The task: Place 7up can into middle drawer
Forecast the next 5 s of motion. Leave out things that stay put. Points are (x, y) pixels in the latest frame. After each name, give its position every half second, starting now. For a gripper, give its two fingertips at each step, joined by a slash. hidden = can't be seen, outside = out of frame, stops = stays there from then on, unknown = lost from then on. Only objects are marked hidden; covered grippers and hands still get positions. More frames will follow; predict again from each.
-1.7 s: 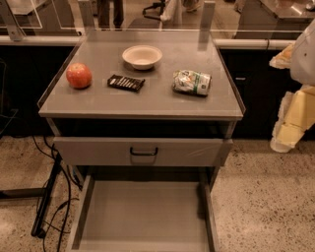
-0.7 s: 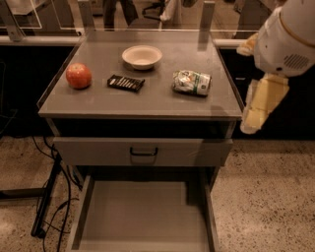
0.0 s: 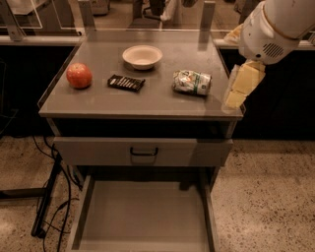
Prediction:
robot gripper with yellow fingers: (228, 110)/(225, 39) (221, 103)/(220, 36) (213, 98)/(213, 36) (206, 95)/(208, 40) (203, 96)/(207, 46) (198, 97)/(203, 50) (196, 98)/(201, 53) (194, 103)/(199, 61) (191, 105)/(195, 69) (190, 99)/(194, 72) (190, 97)/(193, 73)

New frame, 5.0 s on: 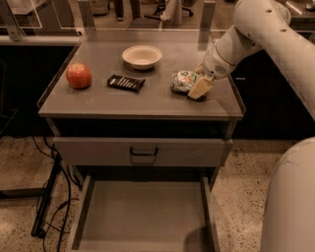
crushed 7up can: (190, 84) (191, 85) (197, 84) (204, 84) (209, 95) (211, 110) (204, 123) (190, 141) (180, 165) (176, 179) (175, 176)
robot gripper with yellow fingers: (190, 97)/(193, 73) (191, 97)/(195, 74) (198, 98)/(202, 73) (206, 100)/(209, 73) (210, 111)/(212, 83) (211, 127)/(214, 98) (204, 139)/(207, 110) (190, 157)/(192, 129) (180, 181)/(182, 154) (176, 195)/(178, 169) (174, 191)/(177, 166)

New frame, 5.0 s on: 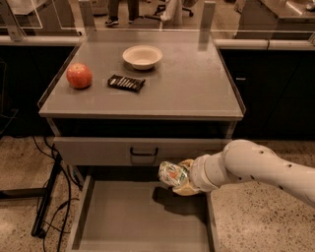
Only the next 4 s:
crushed 7up can: (175, 176) (170, 181) (167, 188) (166, 196) (165, 202) (166, 205) (165, 206) stops
robot gripper with yellow fingers: (174, 191)/(177, 166) (170, 196)/(173, 171) (167, 202)/(171, 178) (165, 209)/(168, 186) (164, 215)/(168, 192) (164, 218)/(168, 196) (163, 219)/(167, 198) (163, 220)/(167, 198) (162, 223)/(168, 199)

